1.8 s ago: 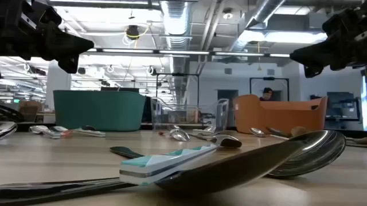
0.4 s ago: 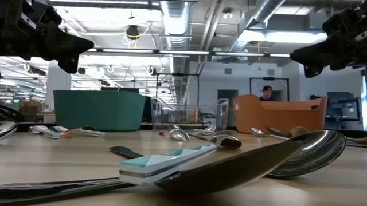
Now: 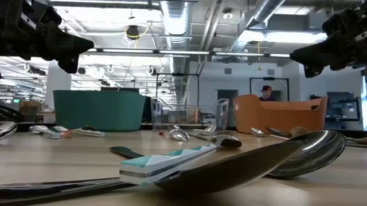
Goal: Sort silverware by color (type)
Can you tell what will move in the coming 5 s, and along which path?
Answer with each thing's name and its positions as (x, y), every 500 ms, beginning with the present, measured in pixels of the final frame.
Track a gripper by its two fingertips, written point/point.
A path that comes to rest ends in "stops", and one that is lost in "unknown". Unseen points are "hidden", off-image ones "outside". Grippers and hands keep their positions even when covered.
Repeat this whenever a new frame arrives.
robot's left gripper: (93, 45)/(93, 45) (95, 43)/(95, 43) (97, 48)/(97, 48) (98, 49)/(98, 49) (99, 51)/(99, 51) (99, 54)/(99, 53) (100, 55)/(100, 52) (99, 60)/(100, 54) (98, 61)/(100, 56) (99, 74)/(102, 70) (100, 90)/(102, 88)
robot's right gripper: (294, 57)/(290, 60) (294, 56)/(289, 58) (292, 46)/(288, 49) (290, 48)/(287, 51) (288, 50)/(285, 53) (285, 56)/(283, 58) (281, 59)/(281, 62) (280, 64)/(280, 69) (284, 62)/(280, 70) (285, 63)/(280, 70) (283, 60)/(280, 68)

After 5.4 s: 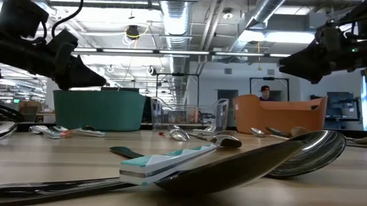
black metal spoon: (315, 137) (315, 137) (315, 137) (315, 137) (315, 137) (315, 137) (315, 137) (315, 137) (315, 137) (305, 122) (294, 106)
robot's left gripper: (103, 85)/(105, 82) (113, 55)/(115, 52) (114, 53)/(115, 50) (113, 57)/(115, 54) (113, 56)/(115, 54) (112, 57)/(115, 54) stops
robot's right gripper: (279, 62)/(279, 69) (285, 47)/(286, 54) (283, 57)/(287, 64) (296, 81)/(304, 91) (313, 107)/(319, 111) (321, 127)/(326, 126) (324, 136)/(330, 136) (324, 139)/(329, 139) (327, 145)/(331, 144) (328, 144)/(329, 144) (319, 134)/(319, 134)

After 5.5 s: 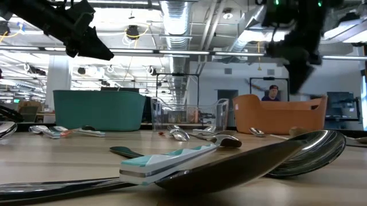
black metal spoon: (283, 91) (270, 83) hidden hidden hidden hidden hidden hidden hidden hidden hidden
orange-handled spoon: (75, 131) (75, 131) (75, 131) (75, 131) (75, 131) (75, 131) (75, 131) (73, 131) (69, 131) (67, 131) (64, 131)
spoon with teal and white handle: (46, 132) (46, 132) (46, 132) (46, 132) (46, 132) (46, 132) (46, 132) (45, 132) (44, 132) (38, 132) (30, 133)
robot's left gripper: (111, 58)/(113, 56) (111, 58)/(113, 56) (111, 58)/(113, 57) (111, 58)/(113, 57) (113, 58)/(115, 56) (121, 79)/(124, 77) (89, 116)/(97, 110) (71, 123)/(81, 119) (64, 134)/(75, 132) (63, 137)/(74, 135) (66, 136)/(67, 136)
robot's right gripper: (290, 92)/(291, 91) (278, 82)/(279, 82) (278, 112)/(279, 112) (280, 126)/(281, 125) (279, 116)/(281, 113) (270, 82)/(273, 80) (269, 68)/(272, 68) stops

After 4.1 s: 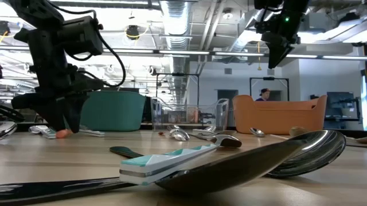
orange-handled spoon: (70, 132) (67, 131) (67, 130) (84, 116) (126, 75) (117, 65) (100, 84) hidden hidden hidden hidden
spoon with teal and white handle: (44, 132) (36, 132) (30, 133) stops
robot's left gripper: (64, 136)/(75, 134) (64, 137)/(74, 135) (67, 136)/(67, 136) (89, 120)/(89, 120) (133, 74)/(133, 74) (118, 66)/(118, 66) (97, 89)/(97, 89) (98, 111)/(98, 112) (100, 112)/(101, 112) (108, 96)/(109, 97) (107, 85)/(109, 86)
robot's right gripper: (269, 69)/(272, 68) (269, 69)/(272, 68) (269, 69)/(272, 68) (269, 69)/(272, 68) (269, 69)/(272, 68) (269, 69)/(272, 68) (269, 69)/(272, 68) (269, 69)/(272, 68) (269, 69)/(272, 68) (269, 69)/(272, 68) (262, 68)/(265, 69)

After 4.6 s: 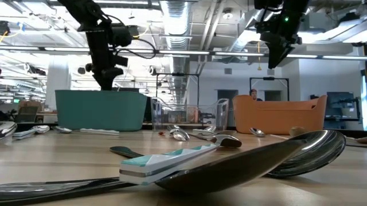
robot's left gripper: (108, 93)/(109, 94) (108, 83)/(111, 84) (116, 79)/(118, 79) (120, 77)/(122, 77) (122, 76)/(124, 76) (121, 76)/(124, 76) (121, 76)/(122, 77) (121, 75)/(124, 76) (125, 74)/(129, 73) (119, 78)/(123, 78) (114, 94)/(118, 93)
robot's right gripper: (269, 69)/(272, 68) (260, 69)/(263, 70) (236, 88)/(239, 89) (230, 106)/(233, 107) (227, 103)/(230, 105) (225, 102)/(229, 104) (200, 98)/(209, 104) (198, 94)/(206, 99) (196, 91)/(203, 95) (199, 94)/(207, 99) (198, 104)/(207, 110)

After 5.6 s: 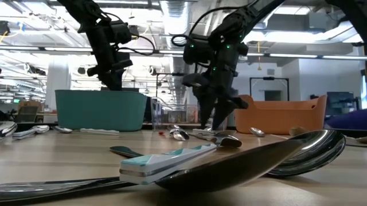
white-handled spoon: (213, 133) (212, 133) (220, 130) (219, 119) (210, 104) (200, 89) (196, 88) (195, 99) (196, 109) (197, 115) (198, 119)
robot's left gripper: (116, 93)/(120, 93) (116, 93)/(120, 93) (114, 93)/(118, 93) (114, 93)/(118, 93) (123, 81)/(126, 81) (113, 81)/(118, 81) (105, 87)/(110, 87) (108, 87)/(113, 87) stops
robot's right gripper: (202, 126)/(212, 130) (206, 138)/(215, 140) (214, 138)/(215, 138) (221, 98)/(222, 98) (204, 81)/(205, 81) (195, 86)/(196, 86) (196, 90)/(197, 91) (193, 102)/(194, 103) (193, 109)/(193, 109) (193, 112)/(193, 113) (195, 120)/(196, 120)

